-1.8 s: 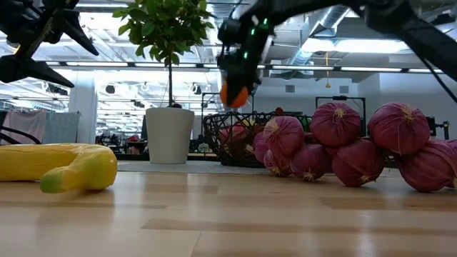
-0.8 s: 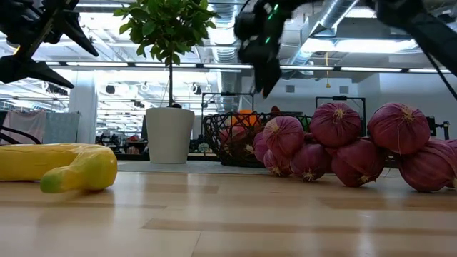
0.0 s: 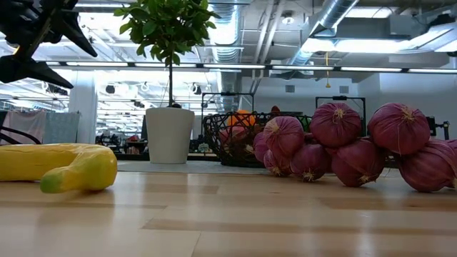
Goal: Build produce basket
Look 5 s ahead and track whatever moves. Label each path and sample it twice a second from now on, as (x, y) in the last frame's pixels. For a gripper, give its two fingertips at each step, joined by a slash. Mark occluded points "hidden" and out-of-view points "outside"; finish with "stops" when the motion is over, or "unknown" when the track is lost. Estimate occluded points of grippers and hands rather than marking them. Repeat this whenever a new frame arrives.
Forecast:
yellow banana: (59, 166) (59, 166) (59, 166) (70, 162) (137, 50) (253, 44) (272, 92) (272, 105) (271, 117) stops
right gripper: outside (118, 33)/(154, 30) (30, 159)/(109, 155) (76, 181)/(114, 171) (157, 61)/(175, 56) (260, 49)/(267, 44) (278, 99)/(285, 94) (273, 84)/(273, 79) (269, 70)/(261, 63) outside outside

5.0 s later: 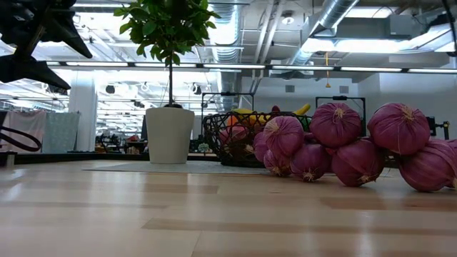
yellow banana: (271, 117) (271, 117) (271, 117) (271, 117) (271, 117) (271, 117) (271, 117) (274, 118) (277, 118) (282, 118) (283, 118)
green cucumber: hidden hidden hidden hidden (30, 102) (131, 39) (214, 54) (255, 85) (258, 108) (253, 119) (251, 123)
right gripper: outside (0, 82)/(11, 79) (0, 182)/(0, 170) (0, 152)/(14, 144) (22, 111)/(47, 106) (126, 44)/(151, 42) (214, 56)/(229, 54) (253, 90)/(264, 86) (266, 85)/(276, 88) (283, 47)/(292, 62) (294, 49)/(304, 69)

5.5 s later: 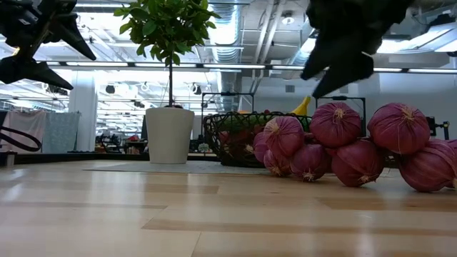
bunch of red onions: (358, 146) (362, 145) (366, 144) (318, 52) (290, 21) (271, 68) (267, 93) (264, 99) stops
right gripper: (302, 79)/(313, 98) (311, 143)/(336, 146) (320, 148)/(340, 147) (292, 48)/(309, 46) (275, 13)/(290, 11) (262, 61)/(278, 60) (256, 91)/(272, 89) (255, 74)/(269, 76) (280, 52)/(287, 61) (338, 82)/(347, 91) (344, 141)/(362, 145)

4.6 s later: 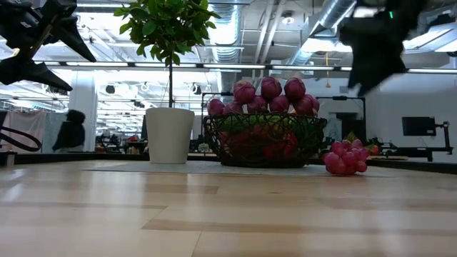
bunch of red grapes: (346, 157) (345, 155) (343, 148) (319, 108) (281, 56) (264, 85) (264, 97) hidden hidden hidden hidden
left gripper: (73, 90)/(96, 61) (73, 90)/(96, 61) (73, 90)/(96, 61) (73, 90)/(96, 61) (73, 89)/(97, 61) (74, 89)/(97, 61) (73, 90)/(96, 61) (73, 90)/(96, 62) (81, 79)/(99, 48) (86, 46)/(86, 19) (66, 9)/(43, 0)
right gripper: (349, 89)/(358, 97) (344, 142)/(362, 147) (348, 146)/(361, 153) (327, 97)/(336, 101) (287, 44)/(292, 48) (272, 72)/(278, 76) (280, 76)/(289, 84) (288, 62)/(298, 72) outside (363, 18)/(375, 7) (355, 45)/(366, 23)

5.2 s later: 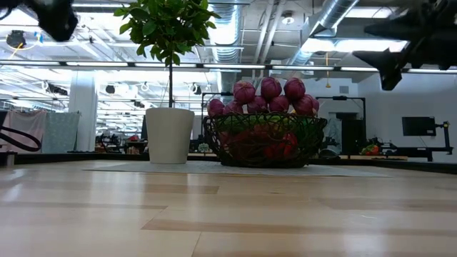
left gripper: (70, 11)/(43, 0) (87, 31)/(51, 6) (85, 25)/(41, 3) (63, 16)/(24, 0) (54, 18)/(20, 0) stops
right gripper: (351, 53)/(363, 30) (351, 69)/(361, 48) (351, 77)/(360, 58) stops

